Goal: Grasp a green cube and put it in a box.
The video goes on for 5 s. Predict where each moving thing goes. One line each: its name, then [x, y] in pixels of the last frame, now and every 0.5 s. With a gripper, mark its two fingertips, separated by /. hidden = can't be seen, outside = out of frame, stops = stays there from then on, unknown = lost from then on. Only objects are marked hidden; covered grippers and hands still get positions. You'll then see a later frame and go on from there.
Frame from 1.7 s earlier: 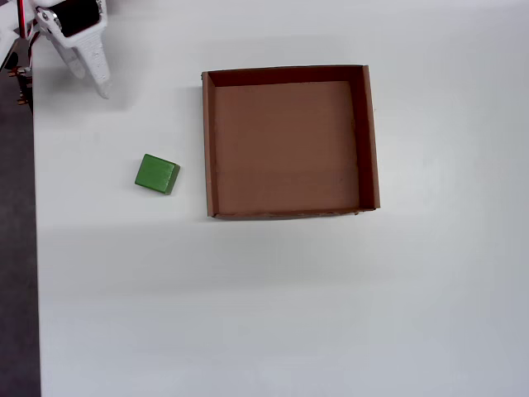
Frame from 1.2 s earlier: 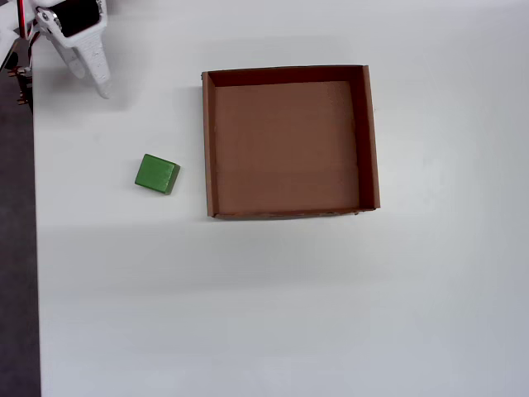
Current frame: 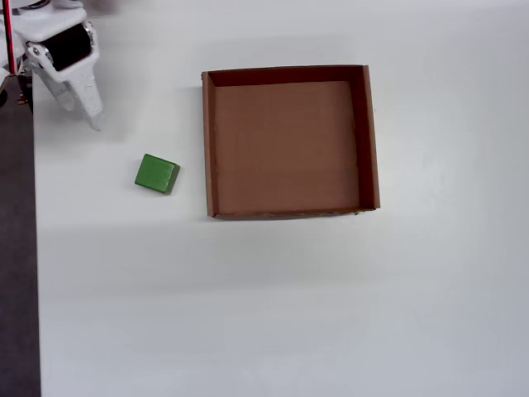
gripper: [56, 120]/[61, 131] [53, 156]/[62, 172] [69, 176]/[82, 196] [91, 185]/[110, 210] [110, 173]/[132, 198] [115, 173]/[137, 197] [121, 182]/[143, 206] [125, 183]/[139, 198] [125, 188]/[132, 196] [126, 191]/[131, 198] [123, 193]/[130, 200]

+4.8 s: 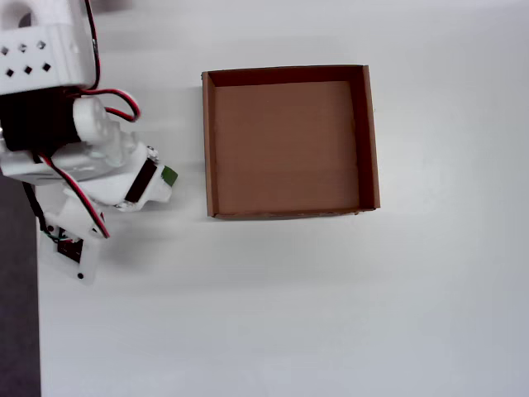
green cube: [155, 178] [188, 170] [227, 144] [244, 130] [255, 120] [261, 112] stops
gripper: [120, 195]/[126, 202] [146, 200]/[153, 207] [195, 173]/[204, 176] [221, 160]/[231, 160] [245, 153]/[255, 151] [245, 143]/[254, 141] [249, 145]/[260, 142] [213, 158]/[230, 158] [75, 105]/[88, 114] [80, 82]/[88, 92] [83, 73]/[91, 83]

